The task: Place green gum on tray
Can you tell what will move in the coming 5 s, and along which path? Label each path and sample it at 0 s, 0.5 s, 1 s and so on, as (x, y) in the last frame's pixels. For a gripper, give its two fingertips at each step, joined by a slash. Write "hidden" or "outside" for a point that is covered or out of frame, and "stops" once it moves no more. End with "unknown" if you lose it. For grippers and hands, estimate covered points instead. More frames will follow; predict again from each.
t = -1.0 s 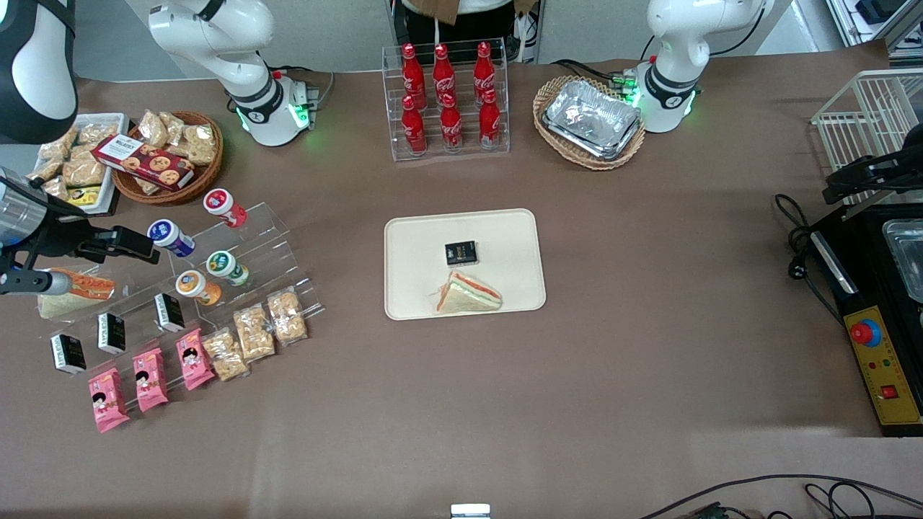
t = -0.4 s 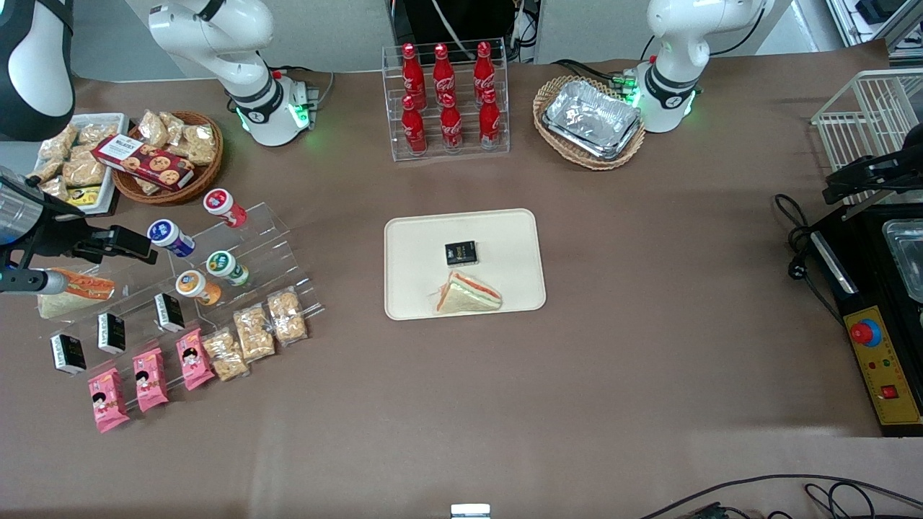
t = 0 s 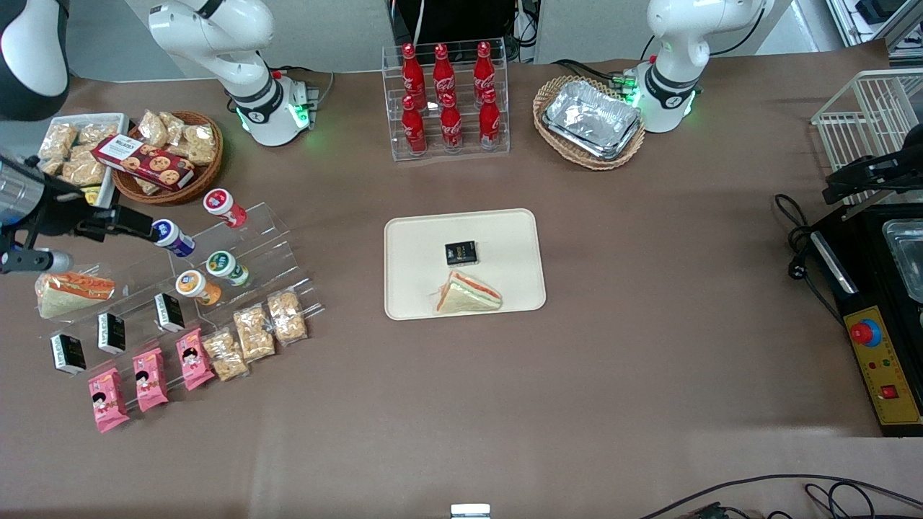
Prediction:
green gum bottle: (226, 267) (226, 267) (226, 267) (226, 267) (226, 267) (223, 263) (191, 243) (204, 221) (296, 223) (372, 230) (397, 244)
gripper: (108, 236)/(157, 236) (155, 239)/(198, 239) (188, 253)/(226, 256) (202, 259)/(237, 267) (212, 262)/(243, 269) (213, 259)/(235, 264) (171, 236)/(196, 241) (162, 209)/(191, 210) (282, 212)/(311, 210) (360, 220)/(385, 219) (386, 240)/(408, 239)

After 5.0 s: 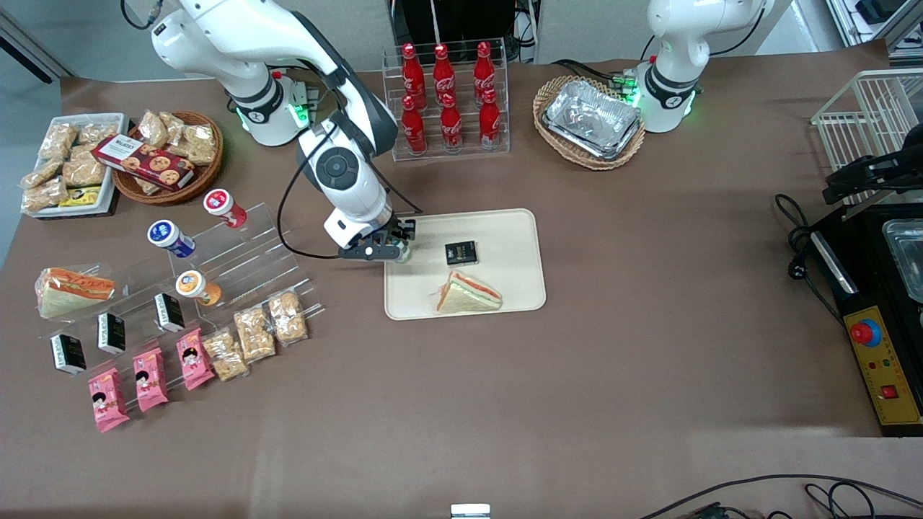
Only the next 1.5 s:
gripper: (386, 241)/(409, 240) (377, 246)/(410, 247) (300, 259)/(338, 262) (183, 250)/(223, 251)

